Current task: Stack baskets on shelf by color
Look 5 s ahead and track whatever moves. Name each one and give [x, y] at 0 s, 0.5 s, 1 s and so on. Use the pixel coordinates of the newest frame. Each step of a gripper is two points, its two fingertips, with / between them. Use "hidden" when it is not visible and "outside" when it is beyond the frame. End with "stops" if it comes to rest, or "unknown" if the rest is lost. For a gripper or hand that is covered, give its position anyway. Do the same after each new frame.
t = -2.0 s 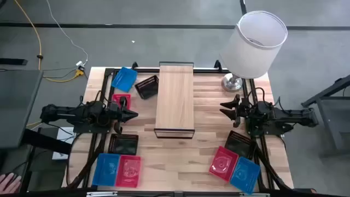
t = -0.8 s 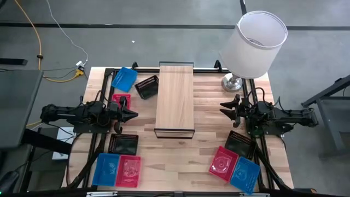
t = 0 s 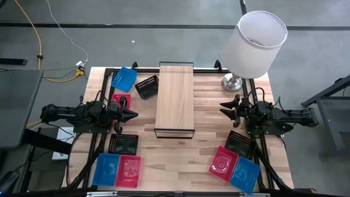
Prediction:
robot's left gripper: [138, 115]/[138, 115] [138, 115]/[138, 115] [138, 115]/[138, 115] [138, 115]/[138, 115] [138, 115]/[138, 115] [138, 114]/[138, 115] [137, 112]/[137, 112] [141, 106]/[142, 110] [128, 118]/[130, 125] [124, 115]/[125, 122] [123, 114]/[125, 121]

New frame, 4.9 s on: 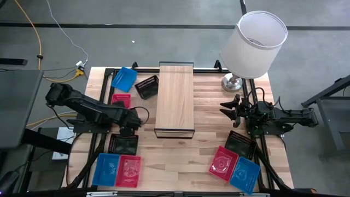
pink plastic basket: [120, 107] [120, 107] [125, 94] [163, 78] [179, 70] [178, 72] [178, 74] [177, 75] [177, 75] [177, 74] [177, 72]
robot's left gripper: [123, 115]/[125, 121] [121, 116]/[123, 120] [128, 107]/[128, 107] [160, 86]/[160, 86] [168, 79]/[168, 79] [167, 76]/[166, 77] [168, 80]/[167, 81] [167, 78]/[164, 80] [172, 88]/[172, 90] [180, 97]/[180, 97] [177, 92]/[177, 92]

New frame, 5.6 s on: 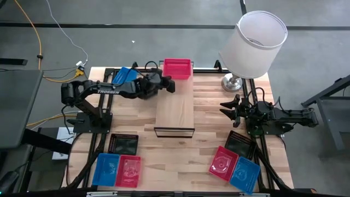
pink plastic basket: [224, 163] [224, 163] [224, 163] [224, 163] [224, 163] [224, 163] [224, 163] [224, 163] [224, 163] [224, 163] [211, 152]
robot's left gripper: [170, 77]/[170, 77] [172, 78]/[172, 78] [174, 94]/[174, 94] [152, 117]/[152, 117] [146, 124]/[146, 124] [147, 124]/[147, 124] [147, 123]/[147, 123] stops
robot's right gripper: [220, 109]/[220, 105] [220, 109]/[220, 105] [220, 109]/[220, 105] [220, 109]/[220, 105] [220, 108]/[220, 104] [234, 113]/[231, 107] [222, 135]/[218, 128] [207, 147]/[207, 141] [207, 155]/[206, 149] [215, 160]/[213, 154] [216, 159]/[214, 153]

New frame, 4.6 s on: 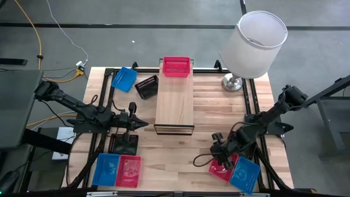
pink plastic basket: [224, 163] [208, 149] [192, 135] [176, 121] [175, 88] [174, 62] [176, 66] [177, 67] stops
robot's right gripper: [215, 159]/[213, 153] [216, 158]/[214, 154] [203, 157]/[203, 157] [180, 107]/[180, 107] [175, 65]/[175, 65] [178, 56]/[178, 56] [178, 60]/[178, 60] [179, 58]/[179, 58] [180, 60]/[181, 55] [188, 79]/[189, 73] [201, 112]/[201, 106]

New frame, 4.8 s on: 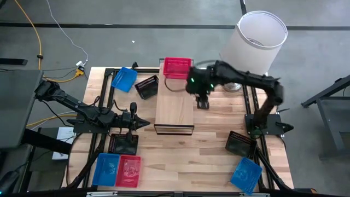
robot's left gripper: [150, 124]/[150, 124] [150, 122]/[150, 122] [150, 124]/[150, 124] [154, 146]/[152, 151] [148, 163]/[148, 169] [141, 172]/[143, 177] [140, 174]/[143, 178] [139, 170]/[141, 174] [137, 167]/[140, 170] stops
robot's right gripper: [196, 101]/[196, 95] [202, 122]/[202, 117] [201, 124]/[201, 117] [198, 127]/[198, 121] stops

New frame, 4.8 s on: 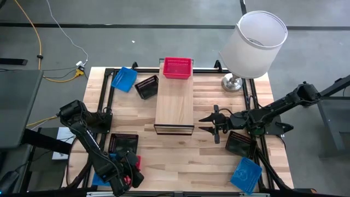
pink plastic basket: [129, 170] [129, 170] [130, 170] [130, 170] [131, 171] [132, 171] [133, 171] [133, 172] [137, 172] [146, 168] [162, 136]
robot's left gripper: [137, 166]/[140, 170] [137, 166]/[140, 170] [139, 169]/[140, 170] [148, 174]/[148, 174] [145, 169]/[147, 174] [140, 165]/[144, 172] [142, 165]/[146, 171] [143, 167]/[147, 173] [140, 172]/[143, 176] [150, 186]/[150, 186] [163, 150]/[163, 150]

